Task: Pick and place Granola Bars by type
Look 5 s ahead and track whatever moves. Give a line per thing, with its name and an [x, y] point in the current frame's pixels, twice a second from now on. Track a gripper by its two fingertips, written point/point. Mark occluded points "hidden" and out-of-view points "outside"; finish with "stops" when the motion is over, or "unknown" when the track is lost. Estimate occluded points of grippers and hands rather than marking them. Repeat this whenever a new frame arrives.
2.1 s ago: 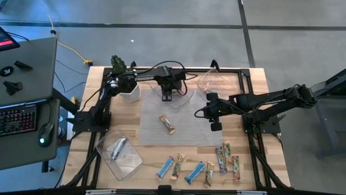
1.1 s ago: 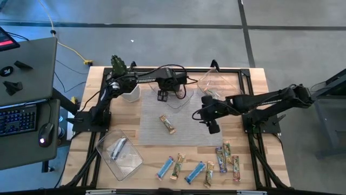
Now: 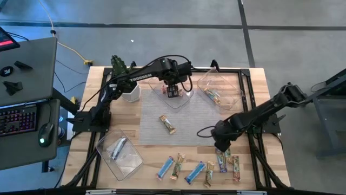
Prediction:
green and gold granola bar: [228, 153] [228, 153] [228, 153] [228, 153] [229, 153] hidden [224, 97] stops
robot's left gripper: [172, 79]/[173, 87] [172, 79]/[173, 87] [172, 79]/[173, 87] [172, 79]/[173, 87] [172, 80]/[174, 88] [174, 80]/[175, 88] [174, 80]/[175, 88] [174, 80]/[176, 87] [171, 84]/[173, 92] [158, 93]/[161, 101] [167, 122]/[165, 130]
robot's right gripper: [226, 144]/[231, 139] [226, 151]/[232, 147] [224, 147]/[230, 145] [224, 149]/[229, 147] [218, 139]/[221, 137] [216, 94]/[219, 92] [219, 88]/[222, 86] [218, 92]/[221, 89] [212, 86]/[215, 81] [209, 85]/[212, 80] [210, 87]/[213, 83]

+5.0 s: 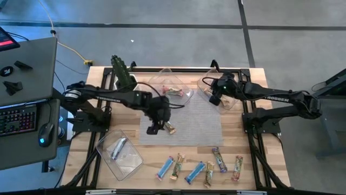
green and gold granola bar: [168, 125] [168, 125] [168, 125] [168, 125] [168, 124] [168, 123] [174, 119] [184, 114] [188, 111] [191, 107] [194, 109]
robot's left gripper: [167, 122]/[165, 129] [163, 121]/[162, 128] [169, 116]/[168, 124] [172, 120]/[169, 127] [168, 119]/[165, 126] [168, 118]/[165, 124] [172, 117]/[171, 119] [188, 110]/[188, 112] [185, 110]/[185, 112] [191, 106]/[191, 108] [192, 107]/[192, 109]
robot's right gripper: [210, 88]/[213, 83] [209, 89]/[211, 84] [207, 90]/[210, 86] [207, 90]/[210, 86] [207, 90]/[210, 86] [207, 91]/[209, 87] [200, 105]/[200, 101] [196, 111]/[196, 107] [198, 110]/[198, 104] [196, 111]/[196, 105] [195, 112]/[195, 107]

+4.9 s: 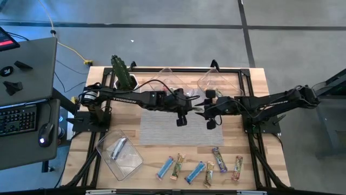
green and gold granola bar: [194, 109] [194, 109] [198, 105] [208, 97] [216, 93] [218, 92] stops
robot's left gripper: [192, 107]/[192, 109] [192, 108]/[192, 110] [192, 104]/[192, 110] [190, 100]/[192, 106] [190, 100]/[192, 106] [190, 101]/[191, 107] [186, 106]/[187, 112] [186, 107]/[187, 113] [186, 108]/[187, 114] [186, 108]/[187, 114] [184, 106]/[185, 112]
robot's right gripper: [195, 112]/[195, 106] [195, 110]/[195, 108] [196, 110]/[196, 109] [213, 88]/[214, 87] [216, 91]/[217, 91] [214, 90]/[217, 86] [200, 103]/[201, 98] [213, 137]/[215, 132] [220, 158]/[222, 154] [219, 157]/[221, 153] [219, 158]/[220, 157]

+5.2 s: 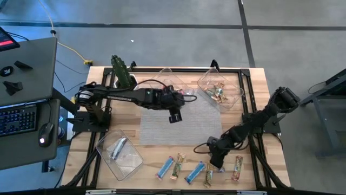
dark blue granola bar: [217, 161] [190, 136] [165, 143] [141, 150] [137, 152] [134, 153] [131, 155] stops
robot's left gripper: [180, 100]/[181, 106] [169, 84]/[171, 91] [157, 72]/[161, 79] [156, 70]/[159, 77] [156, 73]/[160, 79] [157, 73]/[160, 80] [154, 77]/[157, 84] [153, 97]/[156, 103] [163, 145]/[165, 151] [170, 160]/[171, 166] [167, 160]/[169, 165]
robot's right gripper: [216, 158]/[216, 158] [189, 133]/[189, 133] [162, 122]/[162, 122] [140, 147]/[140, 147] [133, 156]/[133, 156] [135, 150]/[135, 149] [141, 147]/[139, 142] [187, 109]/[187, 104] [212, 99]/[213, 95] [207, 111]/[207, 107] [206, 111]/[207, 107]

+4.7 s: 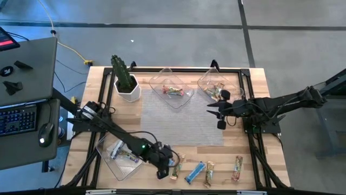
light blue granola bar: [165, 168] [168, 164] [171, 161] [173, 152] [173, 125] [172, 98] [171, 87] stops
robot's left gripper: [168, 161]/[169, 167] [167, 162]/[168, 168] [169, 163]/[169, 166] [176, 148]/[176, 148] [175, 96]/[175, 96] [172, 82]/[172, 82] [174, 86]/[174, 86] [175, 84]/[176, 87] [183, 75]/[184, 80] [178, 81]/[180, 86] [176, 83]/[178, 88]
robot's right gripper: [206, 110]/[207, 106] [206, 111]/[207, 107] [206, 111]/[207, 107] [206, 111]/[207, 107] [206, 111]/[207, 107] [206, 111]/[207, 107] [206, 111]/[207, 107] [206, 115]/[206, 111] [199, 137]/[198, 134] [209, 165]/[207, 162] [232, 163]/[230, 160]

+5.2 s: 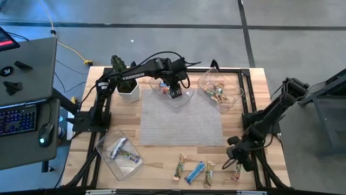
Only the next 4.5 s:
red granola bar: [237, 168] [237, 168] [237, 168] [237, 168] [237, 168] [238, 169] [238, 168] [233, 165] [228, 162] [225, 159]
robot's right gripper: [237, 164]/[235, 161] [238, 159]/[238, 156] [237, 167]/[235, 163] [240, 173]/[237, 170] [236, 171]/[234, 170] [242, 175]/[236, 171] [236, 170]/[231, 166] [225, 160]/[221, 157] [225, 163]/[221, 159] [232, 161]/[227, 159]

